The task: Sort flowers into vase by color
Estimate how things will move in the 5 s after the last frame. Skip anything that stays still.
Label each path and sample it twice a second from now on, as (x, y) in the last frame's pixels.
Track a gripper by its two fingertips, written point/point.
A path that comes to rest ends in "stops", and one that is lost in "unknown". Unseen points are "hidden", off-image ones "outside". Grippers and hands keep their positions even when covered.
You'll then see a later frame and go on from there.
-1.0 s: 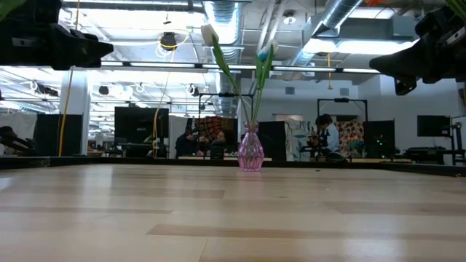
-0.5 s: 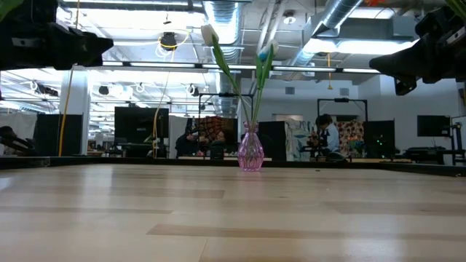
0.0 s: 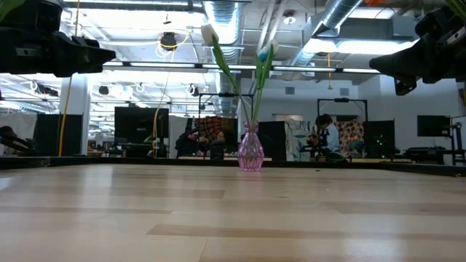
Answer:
robot's right gripper: (370, 68)/(369, 69) (370, 68)/(369, 69) (369, 69)/(368, 69) (360, 76)/(360, 77) (357, 80)/(356, 81) stops

